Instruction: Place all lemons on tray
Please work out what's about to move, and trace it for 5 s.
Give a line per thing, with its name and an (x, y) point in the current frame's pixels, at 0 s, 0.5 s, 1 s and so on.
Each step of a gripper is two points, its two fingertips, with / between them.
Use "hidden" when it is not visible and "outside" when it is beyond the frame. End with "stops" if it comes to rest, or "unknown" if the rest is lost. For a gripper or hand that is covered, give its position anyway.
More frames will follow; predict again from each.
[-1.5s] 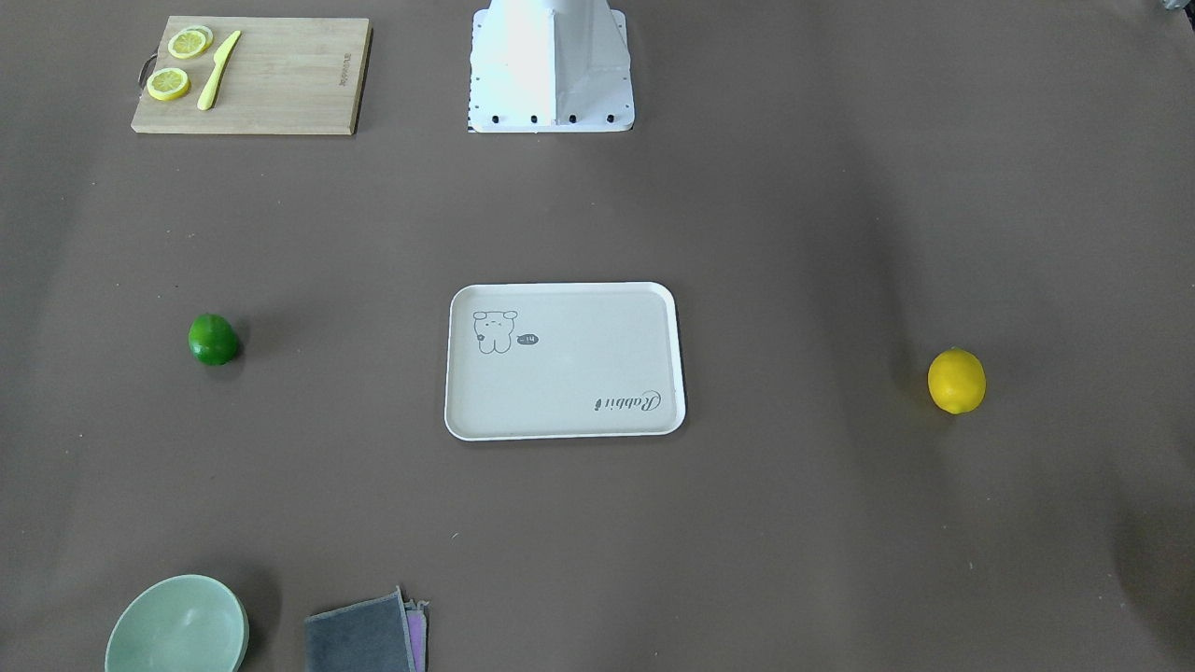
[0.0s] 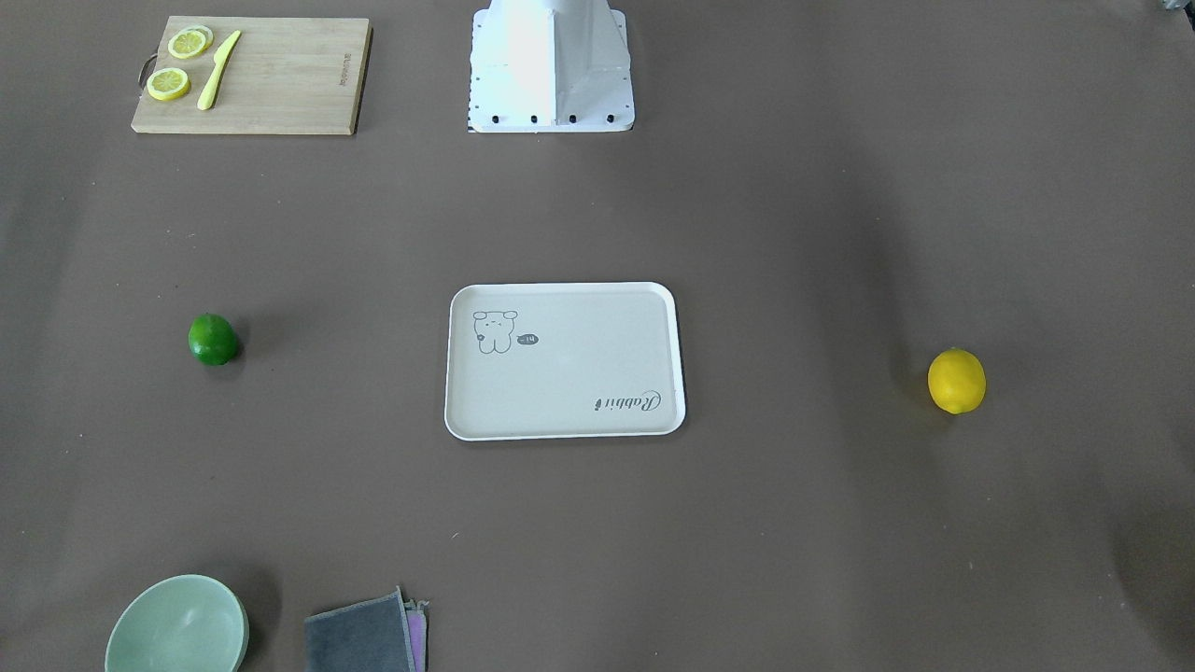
yellow lemon: (956, 381) (956, 381) (956, 381) (956, 381) (956, 381) (956, 381) (955, 381) (954, 381) (947, 379) (923, 375) (836, 364)
robot's left gripper: outside outside/(1135, 319) (1108, 348)/(1050, 326) (1048, 366)/(992, 339) (1013, 371)/(960, 345) (999, 380)/(947, 353) (985, 383)/(933, 358) (976, 381)/(925, 355) (966, 377)/(922, 355) (951, 376)/(913, 358) (876, 367)/(836, 355)
robot's right gripper: outside outside (11, 293)/outside (57, 300)/outside (69, 299)/outside (70, 299)/(1, 335) stops

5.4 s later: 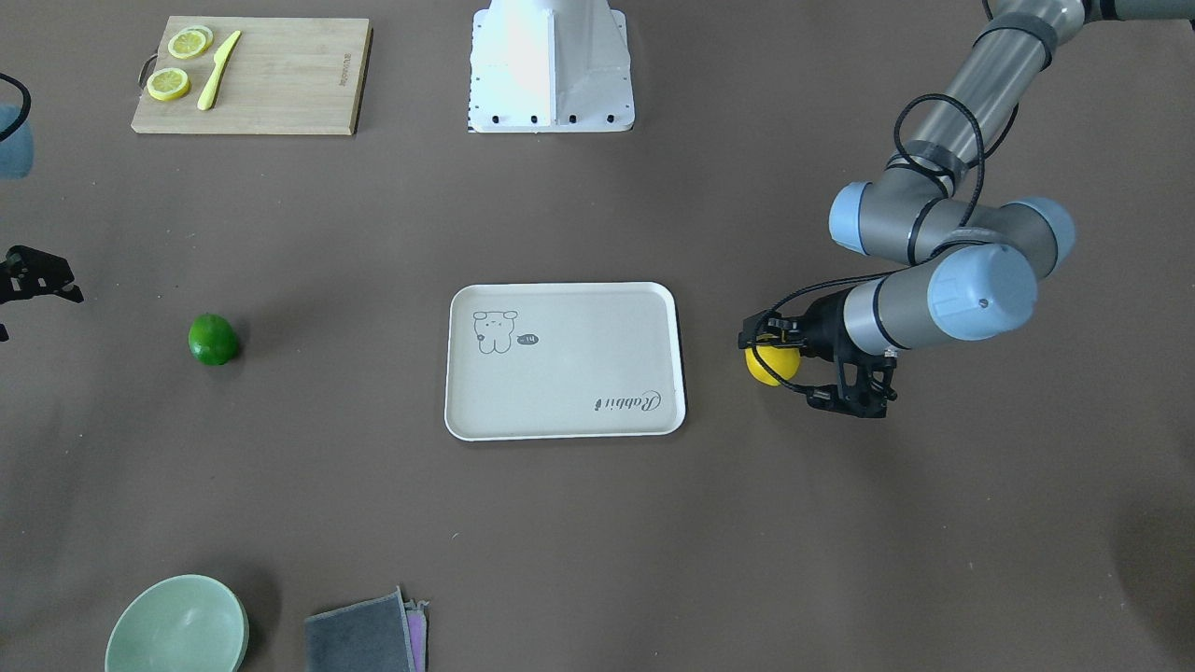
yellow lemon: (773, 357) (690, 344) (633, 337) (622, 341) (612, 343) stops
green lime: (213, 340) (213, 340) (213, 340) (213, 340) (213, 340) (213, 340) (213, 340) (213, 340) (217, 340) (238, 336) (339, 338)
robot's left gripper: (785, 346)/(745, 337) (683, 336)/(641, 331) (663, 329)/(613, 321) (692, 348)/(632, 342) (797, 384)/(737, 383) (965, 414)/(904, 411) (1113, 416)/(1043, 404) (1130, 416)/(1057, 403) stops
robot's right gripper: (79, 298)/(10, 334) (80, 297)/(12, 333) (81, 298)/(13, 334) (86, 298)/(18, 334) (96, 301)/(28, 336) (147, 305)/(76, 331) (223, 304)/(150, 319) (248, 316)/(177, 329) (258, 324)/(194, 340) (265, 329)/(226, 338) (364, 330)/(325, 334)

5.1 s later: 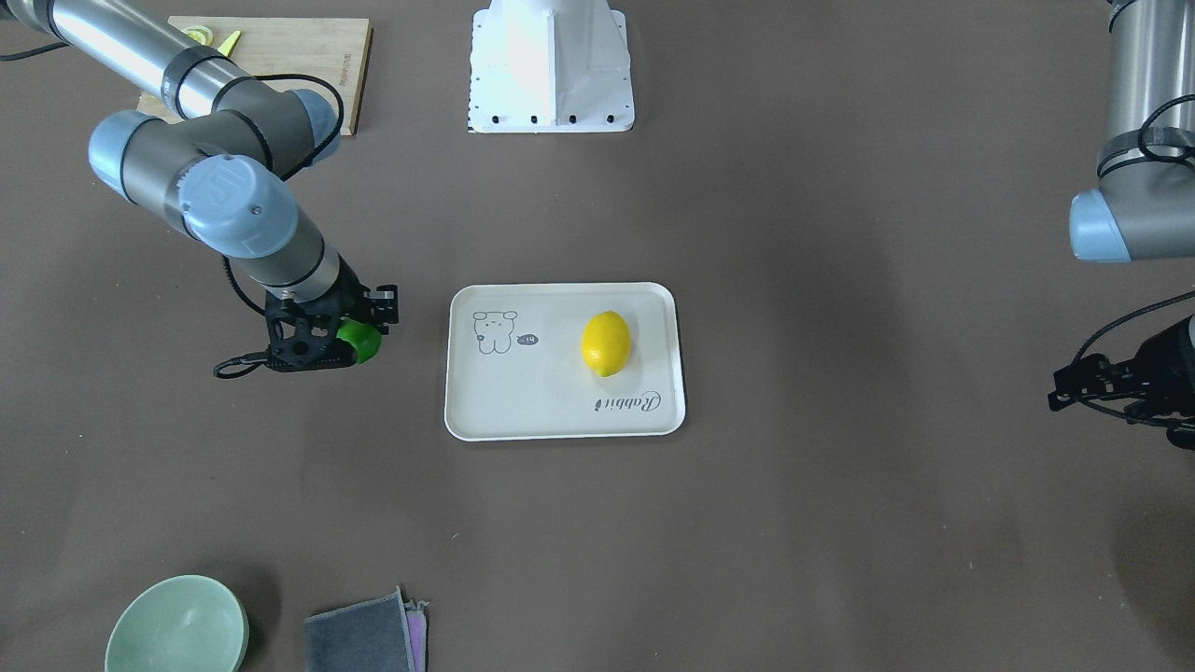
green lime: (357, 338) (448, 345) (467, 351) stops
robot's left gripper: (1128, 414)/(1056, 401) (1127, 414)/(1055, 401) (1126, 414)/(1054, 401) (1125, 414)/(1054, 401) (1125, 414)/(1054, 401) outside/(1123, 388) outside outside outside outside outside
robot's right gripper: (387, 332)/(348, 335) (479, 341)/(441, 342) (508, 346)/(448, 349) (493, 362)/(424, 370) (380, 391)/(308, 397) (177, 390)/(102, 398) outside outside outside stops

